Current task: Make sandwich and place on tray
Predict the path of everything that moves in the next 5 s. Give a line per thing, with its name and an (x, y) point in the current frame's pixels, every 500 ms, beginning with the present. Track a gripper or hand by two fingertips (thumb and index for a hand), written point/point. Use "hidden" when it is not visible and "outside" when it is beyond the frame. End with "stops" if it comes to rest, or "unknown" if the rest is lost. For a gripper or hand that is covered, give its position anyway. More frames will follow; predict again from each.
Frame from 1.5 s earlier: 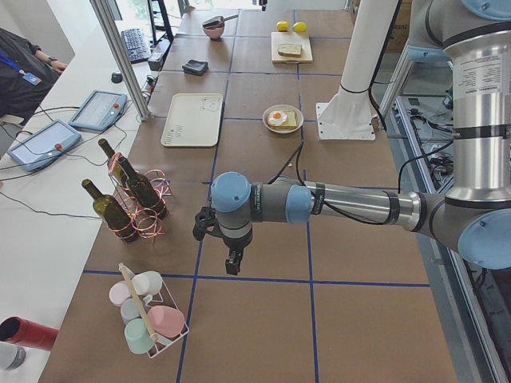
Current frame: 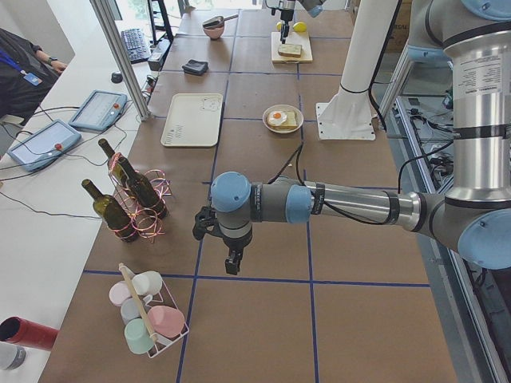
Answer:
plain bread slice: (289, 49) (289, 49) (289, 49) (289, 49) (289, 50) (288, 51) (286, 56) (281, 69) (276, 82) (274, 95) (280, 108)
robot's right gripper: (285, 47)/(283, 45) (288, 47)/(287, 44) (289, 49)/(288, 46) (289, 50)/(288, 48) (289, 49)/(289, 49) (290, 49)/(290, 49) (284, 48)/(284, 48) (273, 53)/(273, 54) (267, 68)/(267, 68) (273, 93)/(273, 93) (279, 105)/(279, 105)

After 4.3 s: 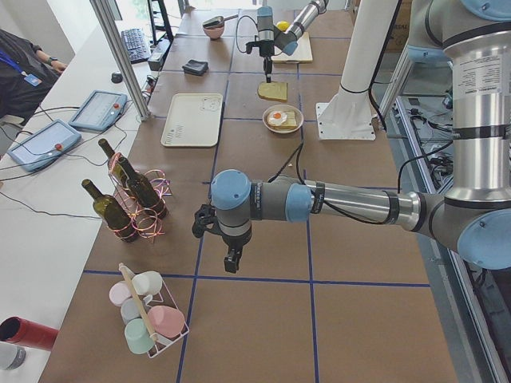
plain bread slice: (272, 91) (278, 104) (282, 113) stops
robot's left gripper: (235, 268)/(244, 240) (235, 267)/(244, 240) (235, 267)/(244, 240) (235, 267)/(244, 240) (233, 263)/(243, 236) (227, 250)/(239, 225) (185, 212)/(202, 191) (191, 176)/(206, 156) (216, 140)/(230, 123) (241, 127)/(248, 110) (260, 130)/(262, 113)
robot's right gripper: (270, 86)/(270, 87) (279, 103)/(278, 103) (279, 107)/(279, 107) (277, 107)/(276, 107) (267, 97)/(267, 95) (253, 85)/(253, 80) (245, 60)/(242, 53) (248, 28)/(242, 21) (263, 11)/(259, 4) (272, 8)/(268, 2) (272, 7)/(269, 2)

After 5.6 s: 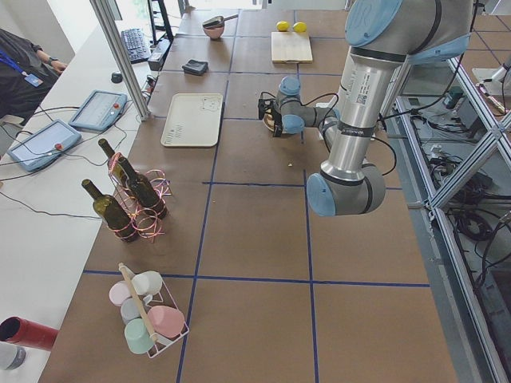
plain bread slice: (281, 114) (281, 114) (281, 114) (281, 113) (275, 111) (261, 106) (233, 103) (205, 101) (192, 108) stops
round white plate: (283, 119) (283, 119) (283, 119) (282, 118) (277, 115) (263, 110) (235, 108) (206, 106) (193, 114) stops
bread slice with fried egg: (282, 119) (282, 119) (282, 119) (282, 118) (276, 116) (262, 111) (234, 109) (205, 107) (192, 114) stops
robot's left gripper: (275, 136)/(275, 121) (280, 138)/(279, 129) (282, 136)/(282, 133) (282, 134)/(282, 134) (281, 130)/(281, 129) (264, 124)/(264, 123) (234, 123)/(234, 123) (208, 119)/(208, 118) (193, 123)/(193, 123) (188, 127)/(189, 124) (189, 125)/(193, 109)

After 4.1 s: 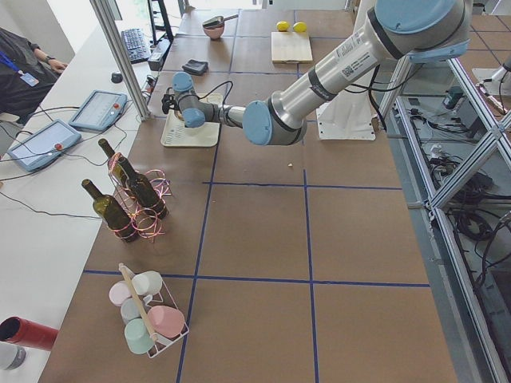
human hand: (61, 72)/(68, 67) (61, 70)/(68, 66) (61, 69)/(69, 65) (58, 67)/(66, 65) (53, 66)/(60, 65) (49, 64)/(54, 65) (48, 63)/(53, 65) (55, 63)/(60, 62) (62, 64)/(67, 60) (66, 64)/(72, 58) (66, 63)/(72, 57)
robot's left gripper: (192, 124)/(192, 124) (188, 128)/(189, 122) (191, 125)/(195, 108) (204, 129)/(211, 113) (205, 153)/(218, 136) (211, 218)/(223, 195) (237, 257)/(244, 231) (249, 267)/(254, 239) stops

